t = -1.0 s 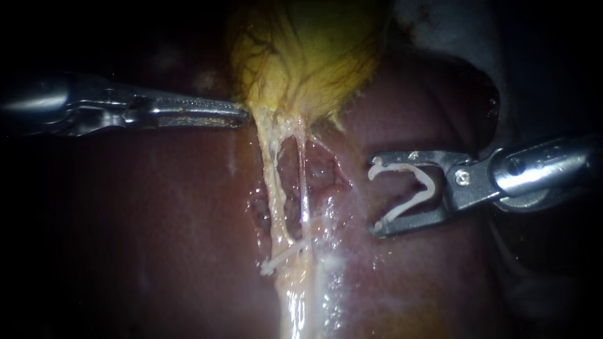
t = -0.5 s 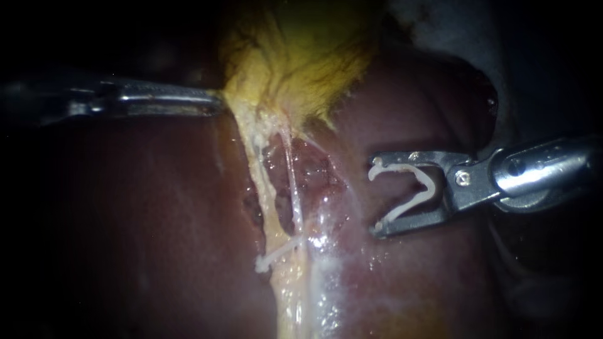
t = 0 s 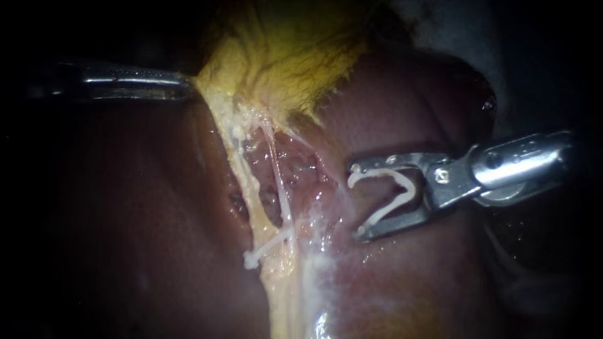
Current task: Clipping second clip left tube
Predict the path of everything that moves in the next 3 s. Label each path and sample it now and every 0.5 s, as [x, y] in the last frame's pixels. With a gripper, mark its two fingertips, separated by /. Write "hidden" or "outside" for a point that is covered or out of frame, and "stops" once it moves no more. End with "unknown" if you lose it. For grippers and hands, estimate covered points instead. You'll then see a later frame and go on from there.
white surgical clip: [382, 200] [329, 218] [304, 224] [288, 219] [270, 233] [269, 245] [265, 245]
right gripper: [350, 167]/[357, 238] [296, 195]/[308, 261] [273, 204]/[286, 261] [258, 200]/[267, 255] [240, 215]/[254, 271] [236, 234]/[252, 280] [232, 249]/[239, 270]

